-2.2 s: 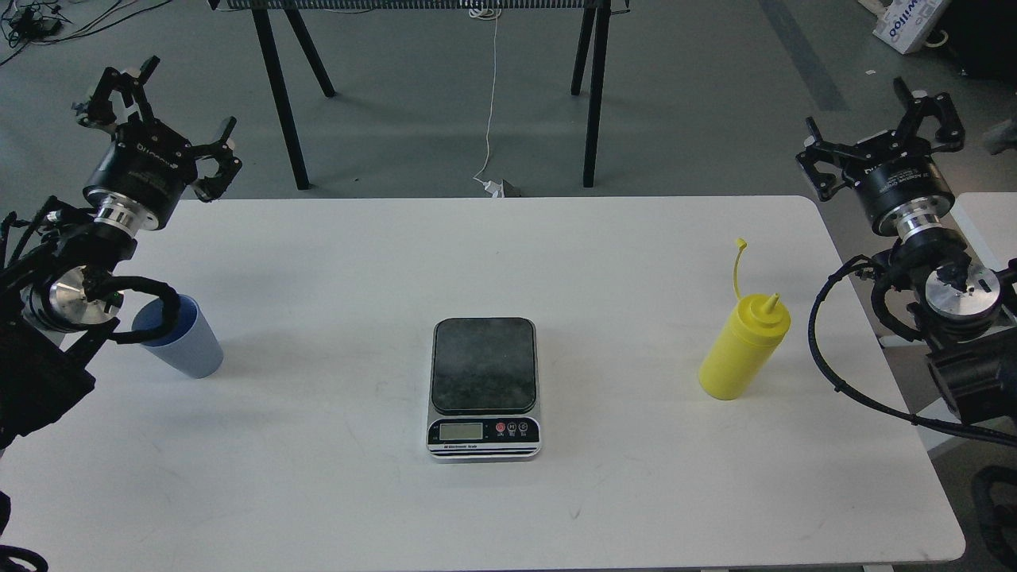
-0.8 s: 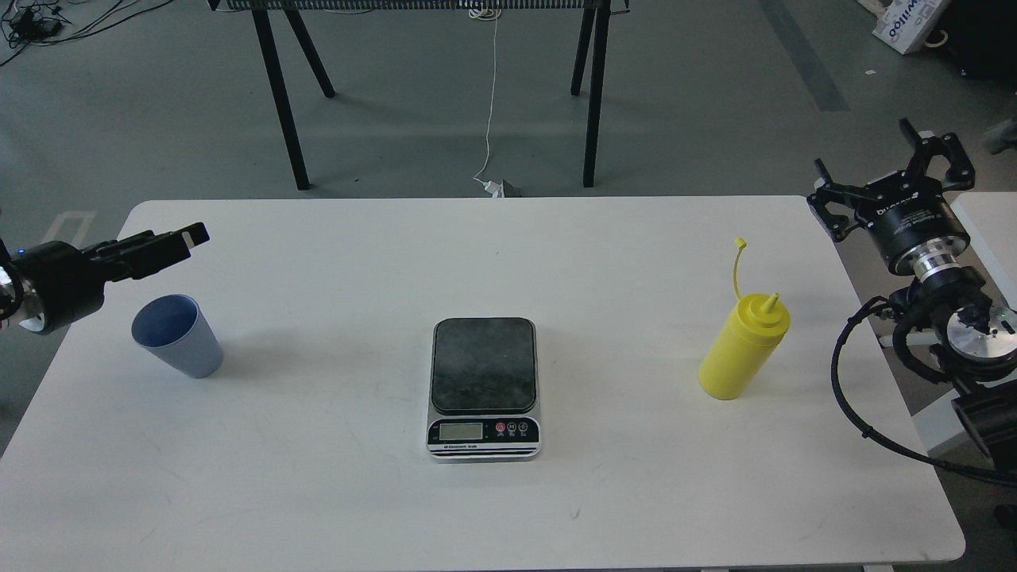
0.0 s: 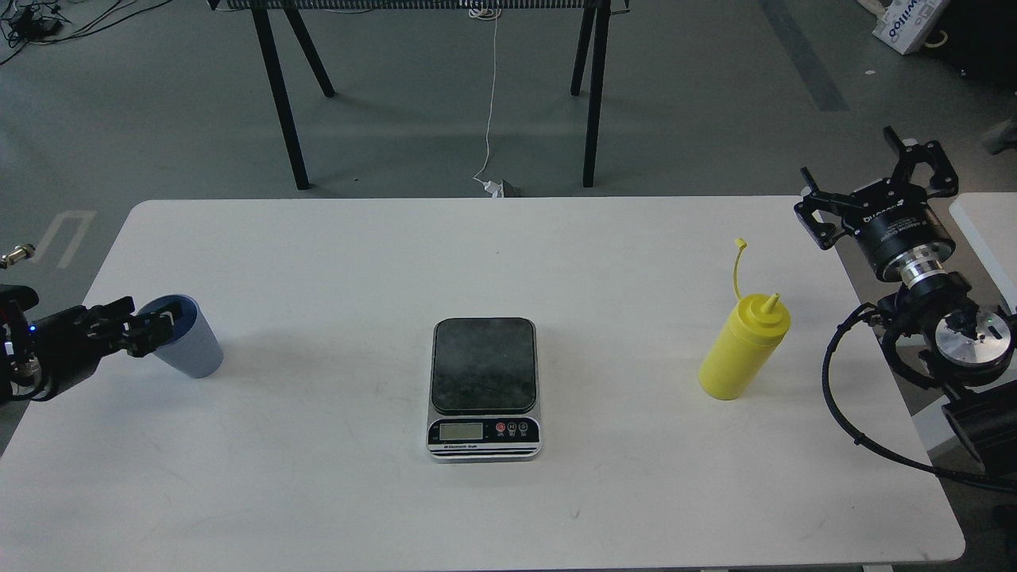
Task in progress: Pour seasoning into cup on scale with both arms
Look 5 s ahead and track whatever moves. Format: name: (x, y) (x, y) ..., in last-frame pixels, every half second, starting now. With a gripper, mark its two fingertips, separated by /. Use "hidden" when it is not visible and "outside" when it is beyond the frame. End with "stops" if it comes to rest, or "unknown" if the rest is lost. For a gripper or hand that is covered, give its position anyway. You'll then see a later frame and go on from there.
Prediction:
blue ribbed cup: (180, 335) (205, 297) (241, 244) (361, 270) (462, 331) (471, 338) stops
robot's left gripper: (176, 308)/(139, 303) (159, 315)/(148, 314) (161, 251)/(156, 250) (390, 248)/(387, 246) (456, 309)/(452, 305) (480, 321)/(455, 287) (477, 169)/(433, 156) outside outside outside outside
robot's right gripper: (886, 130)/(809, 166) (874, 132)/(798, 170) (891, 131)/(813, 170) (938, 150)/(855, 188) (944, 157)/(860, 195) (946, 160)/(863, 198) (972, 156)/(887, 202) (928, 293)/(851, 328) (854, 357)/(780, 377) (798, 338)/(730, 356) (770, 332)/(706, 349)

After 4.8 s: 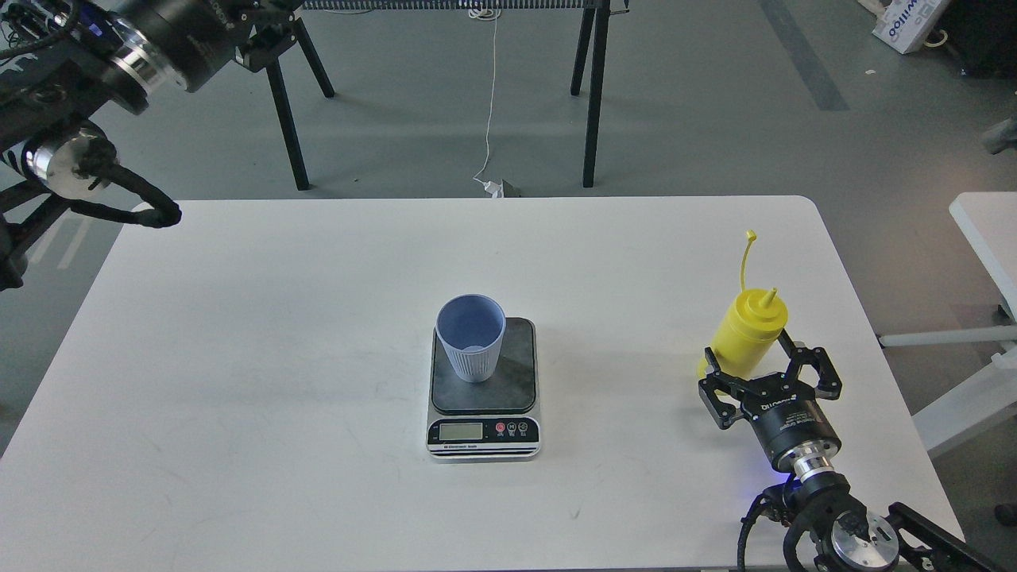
yellow squeeze bottle: (744, 337) (739, 337) (729, 331) (684, 273) (639, 216) (607, 169) (562, 178) (532, 185) (637, 156) (718, 204) (744, 271)
robot's right gripper: (782, 330)/(715, 347) (755, 324)/(699, 338) (737, 312)/(708, 319) (728, 189)/(700, 207) (635, 132)/(624, 156) (586, 153)/(591, 168) (543, 165)/(555, 171) (503, 185)/(518, 184) (630, 120)/(633, 138) (718, 190)/(702, 209) (731, 267)/(710, 277)

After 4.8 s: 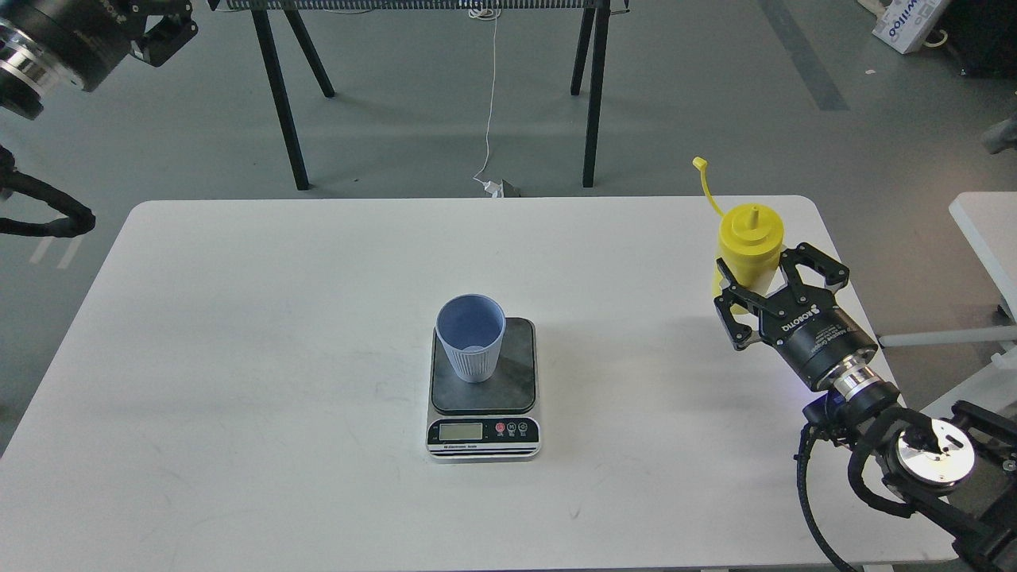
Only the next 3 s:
yellow squeeze bottle: (748, 257) (736, 294) (723, 330) (717, 350) stops
robot's right gripper: (746, 237)/(726, 250) (710, 290)/(684, 301) (726, 328)/(682, 347) (748, 353)/(689, 378) (849, 384)/(785, 419) (962, 114)/(869, 167) (952, 1)/(860, 57)

